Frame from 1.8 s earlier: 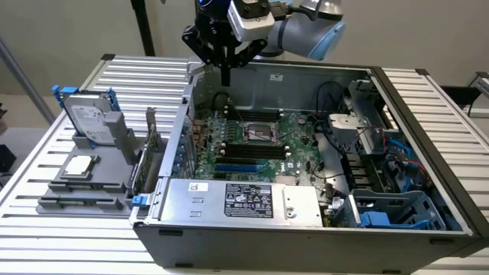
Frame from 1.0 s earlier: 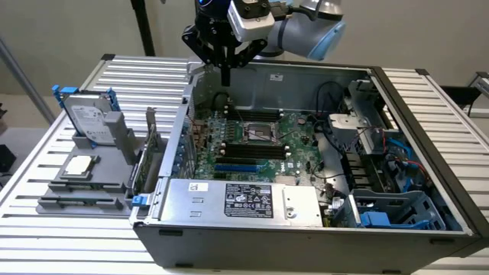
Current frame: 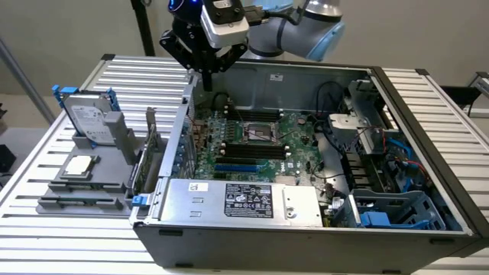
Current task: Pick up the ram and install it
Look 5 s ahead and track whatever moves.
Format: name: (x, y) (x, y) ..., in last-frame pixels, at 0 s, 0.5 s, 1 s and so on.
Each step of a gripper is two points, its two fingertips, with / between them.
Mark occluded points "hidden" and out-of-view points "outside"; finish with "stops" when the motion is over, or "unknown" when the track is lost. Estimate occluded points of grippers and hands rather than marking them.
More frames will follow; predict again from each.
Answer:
gripper: (209, 88)/(208, 88) (196, 90)/(195, 89) (183, 91)/(183, 91) (171, 93)/(171, 93) (159, 95)/(159, 95) (147, 96)/(147, 96) (135, 98)/(135, 98) (123, 99)/(122, 99) (110, 101)/(110, 101) (97, 103)/(97, 102) (83, 104)/(83, 104)

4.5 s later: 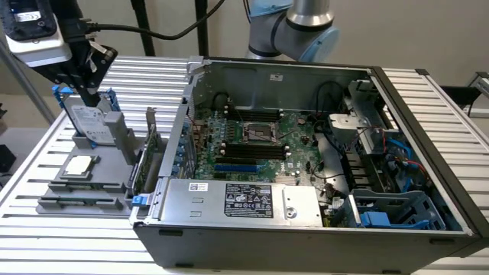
gripper: (97, 103)/(97, 102) (83, 104)/(83, 104) (70, 106)/(69, 106) (59, 108)/(58, 108) (52, 112)/(52, 112) (49, 117)/(48, 117) (45, 123)/(44, 122) stops

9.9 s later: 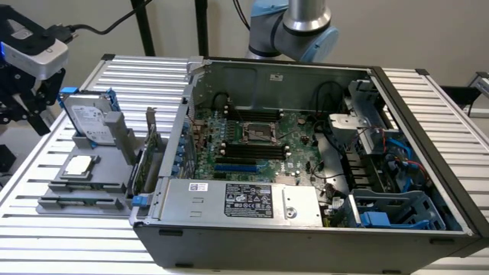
gripper: (44, 130)/(44, 131) (44, 131)/(44, 132) (44, 132)/(44, 132) (44, 133)/(44, 133) (44, 134)/(44, 134) (45, 135)/(44, 135) (45, 136)/(44, 136) (45, 137)/(45, 137) stops

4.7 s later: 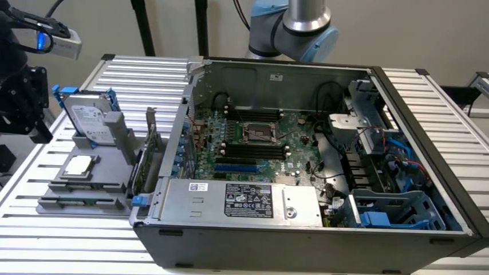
gripper: (45, 140)/(45, 140) (47, 136)/(42, 144) (49, 135)/(41, 148) (51, 139)/(44, 152) (54, 144)/(46, 157) (56, 149)/(49, 162) (58, 153)/(51, 166) (60, 157)/(53, 171) (62, 162)/(55, 175) (64, 165)/(58, 179) (66, 169)/(60, 182)

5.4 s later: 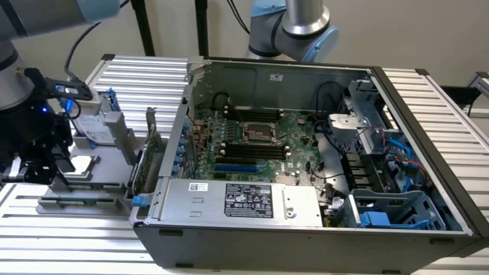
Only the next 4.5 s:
gripper: (68, 171)/(62, 184) (71, 174)/(65, 187) (73, 177)/(67, 190) (75, 180)/(70, 193) (78, 183)/(72, 196) (80, 186)/(74, 199) (81, 189)/(76, 202) (83, 192)/(78, 205) stops

